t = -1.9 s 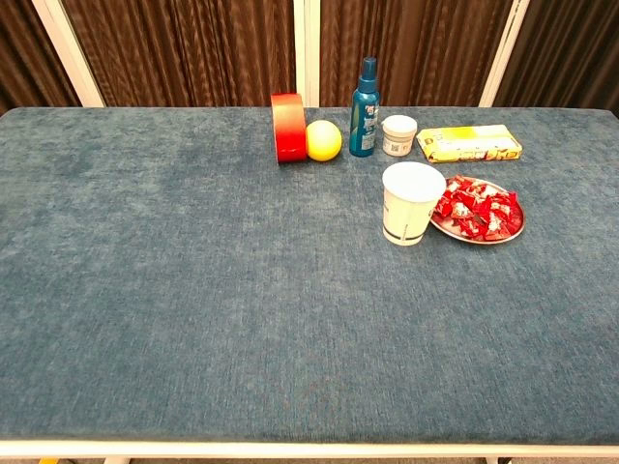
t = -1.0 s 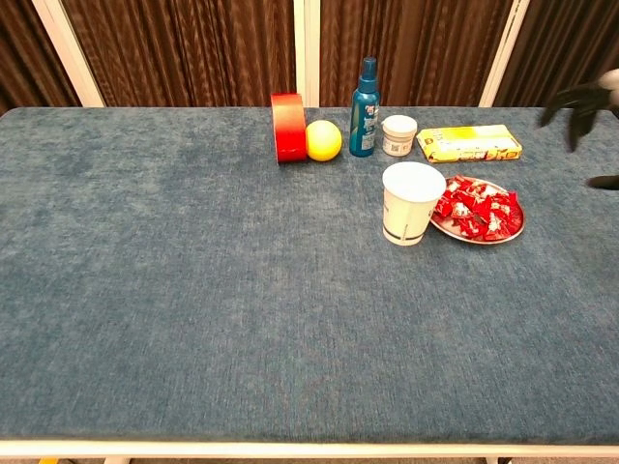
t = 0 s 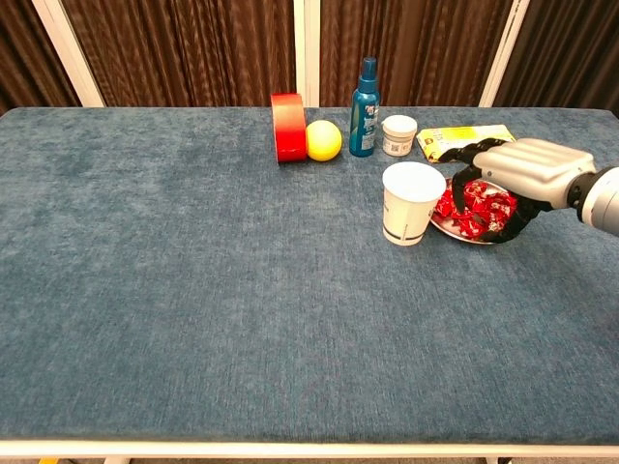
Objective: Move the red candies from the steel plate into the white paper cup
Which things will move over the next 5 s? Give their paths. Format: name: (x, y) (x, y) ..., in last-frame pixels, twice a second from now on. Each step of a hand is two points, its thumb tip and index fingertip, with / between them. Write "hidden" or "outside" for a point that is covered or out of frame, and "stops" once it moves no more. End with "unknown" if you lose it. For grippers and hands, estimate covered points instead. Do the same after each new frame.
red wrapped candy: (471, 223) (470, 200) (448, 181) (427, 171) hidden hidden hidden hidden hidden hidden hidden
red wrapped candy: (445, 205) (445, 205) (445, 205) (445, 205) (445, 205) (445, 205) (445, 204) (446, 201) (445, 193) (437, 132) (413, 169)
right robot hand: (481, 237)/(461, 212) (476, 210)/(461, 190) (451, 190)/(439, 173) (437, 171)/(415, 137) (472, 146)/(438, 96) (490, 187)/(469, 160) (457, 206)/(438, 181) (447, 214)/(430, 186) (443, 201)/(432, 185) (442, 139)/(434, 125) (422, 166)/(412, 159)

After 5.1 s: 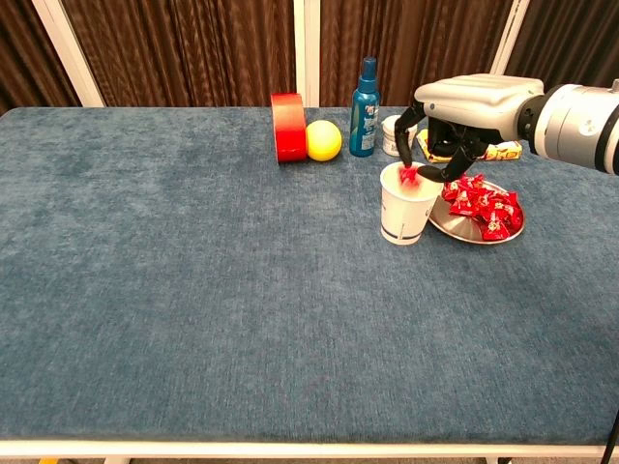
red wrapped candy: (408, 176) (402, 193) (400, 196) (400, 196) (400, 196) (400, 196) (400, 196) (400, 196) (400, 196) hidden hidden
red wrapped candy: (495, 227) (495, 227) (494, 227) (488, 226) (478, 220) (478, 189) (436, 147) (417, 162) (412, 166) hidden hidden
red wrapped candy: (464, 203) (464, 203) (463, 203) (458, 203) (446, 201) stops
red wrapped candy: (481, 200) (481, 200) (478, 200) (472, 201) (465, 203) stops
right robot hand: (418, 171)/(407, 165) (484, 174)/(460, 148) (509, 212)/(488, 189) (498, 227)/(479, 206) (483, 227)/(473, 210) (471, 199)/(477, 184) (435, 157)/(444, 138) (416, 173)/(425, 156) (419, 176)/(422, 157) (456, 174)/(440, 144) (462, 200)/(442, 177)

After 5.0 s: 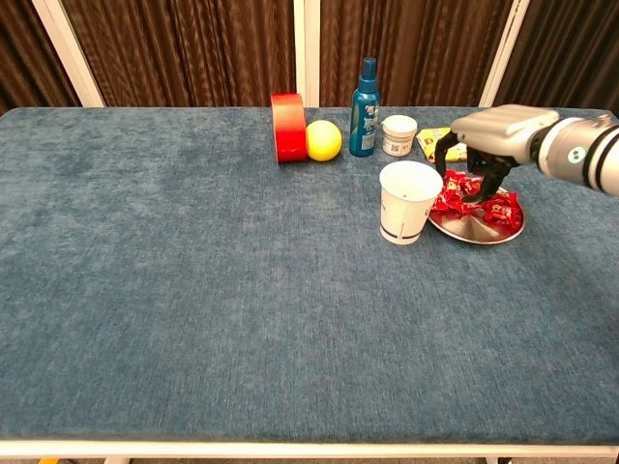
red wrapped candy: (445, 200) (446, 198) (448, 184) (427, 136) (406, 194) (402, 197) (402, 197) (402, 197) (402, 197) (402, 197) hidden
red wrapped candy: (464, 204) (464, 204) (470, 210) (470, 210) (470, 210) (470, 209) (470, 208) (459, 194) (434, 160) (401, 180) (402, 193)
right robot hand: (462, 200)/(442, 177) (448, 213)/(432, 186) (453, 188)/(447, 173) (435, 143)/(426, 124) (435, 167)/(413, 139) (472, 177)/(452, 148) (480, 214)/(465, 197) (462, 205)/(449, 189) (436, 171)/(423, 154) (423, 170)/(402, 151) (465, 158)/(442, 126)

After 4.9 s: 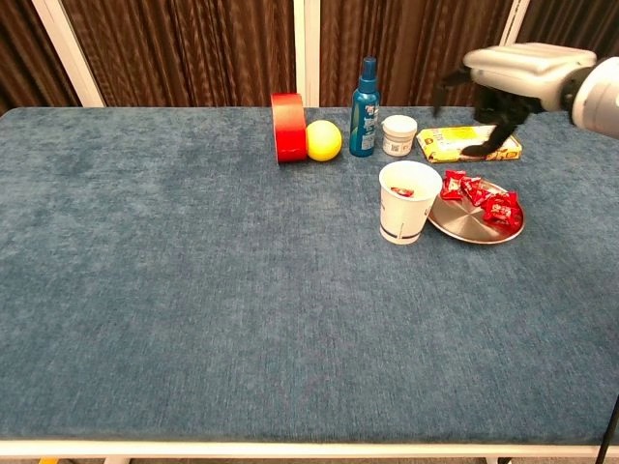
red wrapped candy: (454, 186) (454, 186) (455, 195) (455, 197) (450, 200) (450, 204) (453, 199) (438, 135) (411, 173) (416, 194) (416, 194)
right robot hand: (461, 152)/(436, 115) (480, 184)/(465, 168) (466, 196)/(451, 181) (473, 193)/(458, 178) (466, 205)/(450, 187) (455, 215)/(440, 193) (455, 207)/(445, 192) (442, 145)/(432, 126) (426, 172)/(410, 154) (480, 165)/(456, 136) (522, 210)/(507, 193)

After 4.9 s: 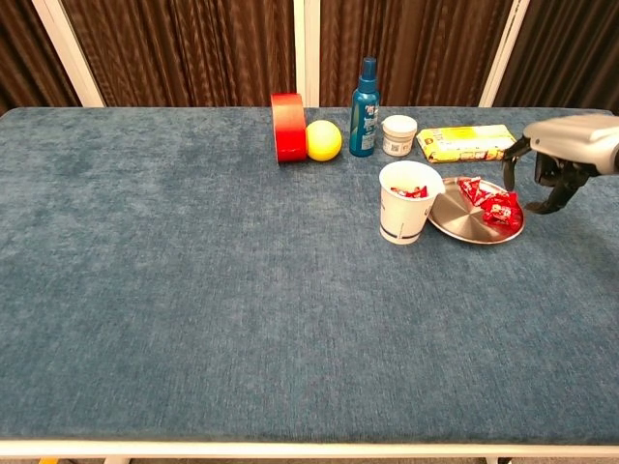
red wrapped candy: (500, 213) (500, 213) (504, 212) (468, 134) (421, 176) (412, 185) stops
red wrapped candy: (502, 201) (502, 201) (496, 198) (483, 199) (483, 199) (483, 199) (483, 199) (481, 198) (459, 155) (410, 165) (393, 178)
red wrapped candy: (473, 190) (473, 190) (471, 191) (460, 195) (460, 195) (460, 195) (460, 195) (456, 195) stops
right robot hand: (525, 207)/(510, 190) (511, 220)/(497, 203) (503, 222)/(495, 207) (465, 144)/(457, 126) (421, 169)/(397, 145) (481, 175)/(459, 151) (500, 202)/(484, 182) (490, 203)/(483, 189) (465, 159)/(460, 145) (418, 167)/(410, 156) (440, 163)/(420, 136)

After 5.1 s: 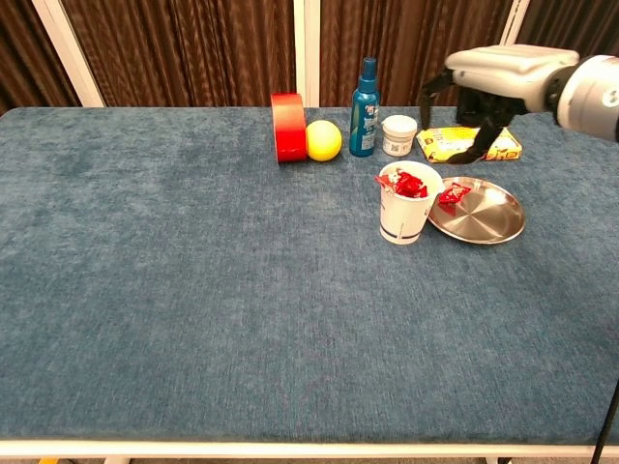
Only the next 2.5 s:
red wrapped candy: (454, 194) (454, 194) (454, 194) (449, 176) (427, 156) (411, 161)
right robot hand: (448, 160)/(426, 130) (488, 187)/(474, 164) (467, 201)/(455, 184) (455, 181)/(444, 167) (430, 162)/(418, 150) (416, 169)/(400, 155)

